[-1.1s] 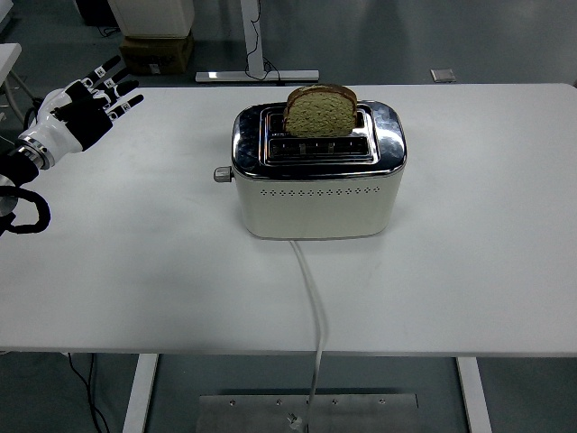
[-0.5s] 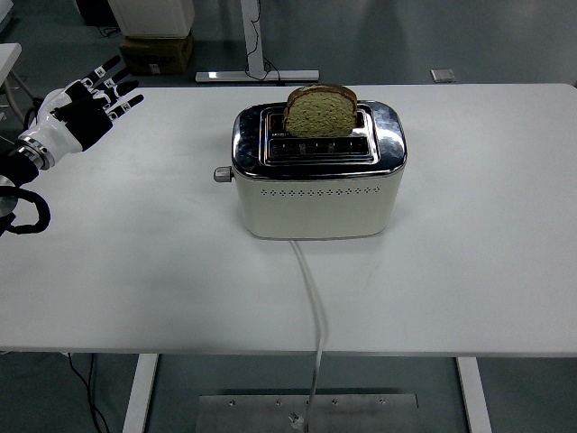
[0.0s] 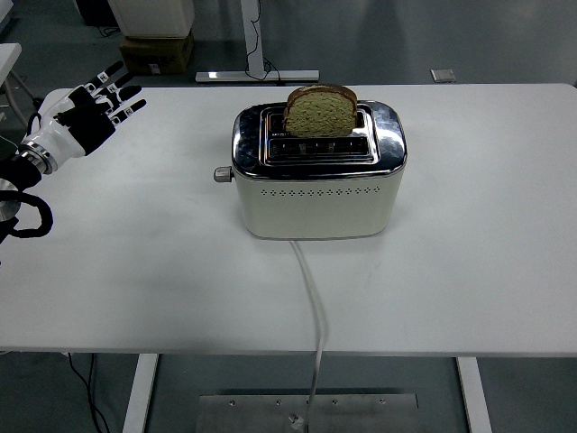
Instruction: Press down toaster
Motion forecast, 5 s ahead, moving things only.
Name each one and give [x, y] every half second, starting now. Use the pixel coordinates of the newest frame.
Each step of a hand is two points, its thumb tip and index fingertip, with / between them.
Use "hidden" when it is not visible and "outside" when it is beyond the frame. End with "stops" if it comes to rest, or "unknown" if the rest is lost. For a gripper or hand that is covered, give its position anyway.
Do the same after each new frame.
black and white robot hand: [109, 106]/[122, 63] [109, 107]/[121, 65] [110, 100]/[123, 57] [105, 95]/[133, 35] [114, 182]/[145, 106] [115, 216]/[156, 145] [146, 218]/[193, 148] [151, 225]/[200, 158] [162, 226]/[210, 161] [166, 230]/[214, 165] [171, 233]/[219, 168]

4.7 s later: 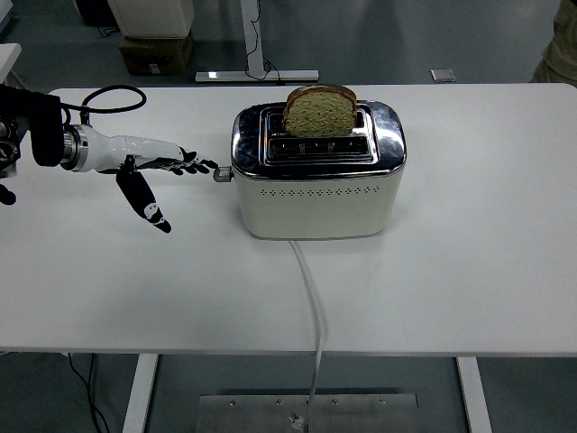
slice of bread: [320, 115] [320, 117] [320, 120] [321, 127] [321, 134] [320, 136] [314, 121] [315, 112] [324, 115] stops
silver toaster lever: [223, 174] [223, 176] [224, 179] [226, 184] [227, 191] [228, 195] [225, 183] [223, 174] stops
black and white robot hand: [170, 231]/[217, 166] [172, 234]/[220, 169] [176, 237]/[224, 173] [179, 242]/[227, 180] [179, 252]/[224, 189] [180, 258]/[225, 194] [173, 265]/[218, 202] [174, 232]/[215, 167] [177, 164]/[210, 91] [144, 82]/[174, 26] [106, 66]/[127, 15]

